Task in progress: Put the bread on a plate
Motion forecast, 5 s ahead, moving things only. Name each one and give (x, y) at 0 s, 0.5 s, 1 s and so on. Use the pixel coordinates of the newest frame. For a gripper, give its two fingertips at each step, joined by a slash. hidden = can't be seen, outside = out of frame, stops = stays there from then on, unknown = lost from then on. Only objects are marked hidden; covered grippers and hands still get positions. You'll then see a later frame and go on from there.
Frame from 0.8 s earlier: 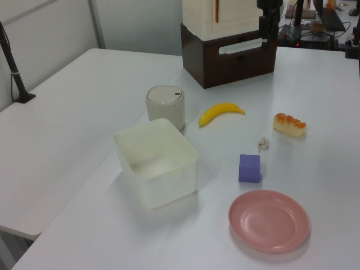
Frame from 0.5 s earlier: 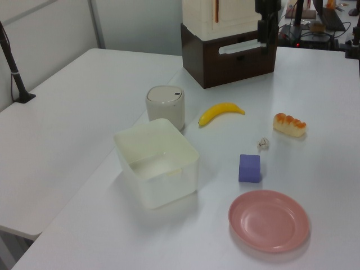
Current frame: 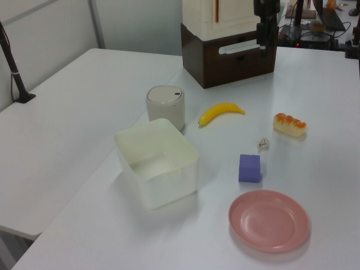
bread roll with orange top: (290, 125) (290, 125) (290, 125) (290, 125) (290, 125) (289, 124) (274, 119) (265, 149) (266, 200) (266, 214) (266, 214)
gripper: (271, 46)/(264, 56) (269, 57)/(263, 68) (267, 103)/(265, 117) (288, 100)/(278, 113) (293, 111)/(283, 125) (291, 117)/(286, 125) (277, 108)/(274, 113) (263, 135)/(259, 142) (272, 184)/(268, 198) (268, 166)/(257, 187) (265, 66)/(256, 78)

